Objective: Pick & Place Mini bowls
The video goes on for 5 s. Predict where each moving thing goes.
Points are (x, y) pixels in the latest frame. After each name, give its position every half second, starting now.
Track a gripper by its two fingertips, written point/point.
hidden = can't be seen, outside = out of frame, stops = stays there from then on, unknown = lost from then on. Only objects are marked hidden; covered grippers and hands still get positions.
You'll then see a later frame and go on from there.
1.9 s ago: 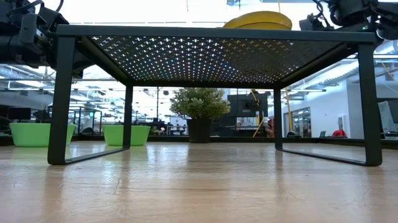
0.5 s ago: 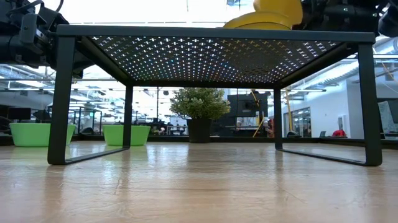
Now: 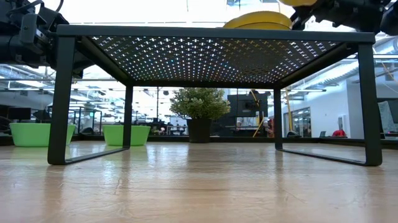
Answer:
yellow mini bowl: (297, 0) hidden hidden hidden (234, 2) hidden hidden hidden hidden (266, 1) (263, 6)
robot's right gripper: outside outside outside outside outside (236, 19)/(236, 19) outside outside (234, 6)/(234, 7) (242, 16)/(242, 16) (239, 27)/(239, 27)

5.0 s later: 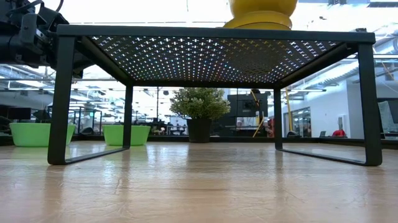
yellow mini bowl: (263, 6) (259, 10) (256, 13) (254, 17) (255, 28) (260, 32) (260, 33) (256, 33) stops
robot's right gripper: (239, 27)/(239, 27) (234, 31)/(234, 31) (231, 29)/(231, 29) (228, 33)/(227, 33) (231, 47)/(231, 48) (238, 48)/(238, 48) (238, 47)/(237, 50) (238, 51)/(237, 55) (243, 33)/(240, 39) (243, 8)/(241, 10) (247, 33)/(246, 33)

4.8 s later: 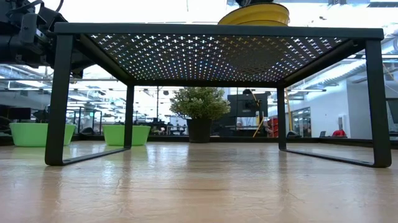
robot's right gripper: (240, 24)/(240, 24) (256, 38)/(256, 38) (264, 47)/(264, 47) (250, 40)/(250, 40) (242, 50)/(242, 50) (245, 60)/(245, 60) (245, 52)/(245, 52) (245, 28)/(245, 28) outside outside (270, 5)/(270, 5)

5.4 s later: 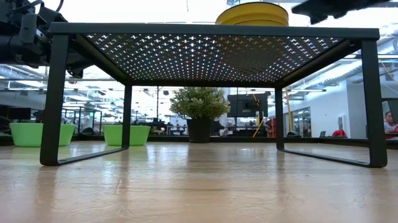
robot's right gripper: (291, 13)/(291, 13) (312, 7)/(312, 7) (316, 11)/(316, 11) (312, 22)/(312, 22) (311, 24)/(311, 24) (315, 18)/(315, 18) (316, 21)/(316, 21) (315, 32)/(315, 32) (313, 46)/(313, 46) (313, 61)/(313, 61) (313, 70)/(313, 70)

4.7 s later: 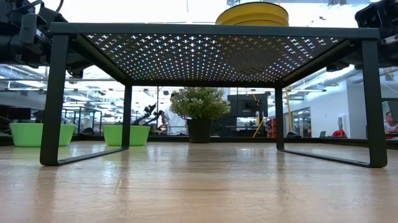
robot's right gripper: (313, 68)/(313, 68) (314, 72)/(314, 72) (316, 74)/(316, 74) (316, 79)/(316, 79) (313, 74)/(313, 74) (320, 64)/(320, 64) (316, 70)/(316, 70) (316, 70)/(316, 70) (316, 66)/(316, 66) (316, 66)/(316, 66) (303, 70)/(303, 70)

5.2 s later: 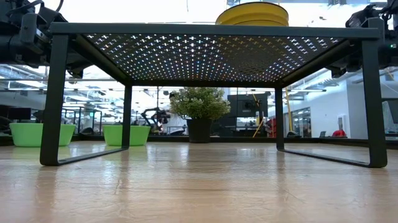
green mini bowl: (122, 135) (122, 135) (122, 135) (122, 135) (122, 135) (122, 135) (122, 135) (122, 135) (121, 135) (129, 110) (144, 25)
robot's left gripper: (106, 57)/(104, 54) (106, 57)/(104, 53) (106, 57)/(104, 53) (109, 59)/(107, 54) (108, 73)/(115, 69) (105, 121)/(117, 119) (101, 132)/(114, 130) (102, 131)/(107, 131) (105, 130)/(106, 130) (116, 103)/(116, 103) (131, 37)/(131, 37)
robot's right gripper: (303, 69)/(303, 69) (310, 64)/(310, 64) stops

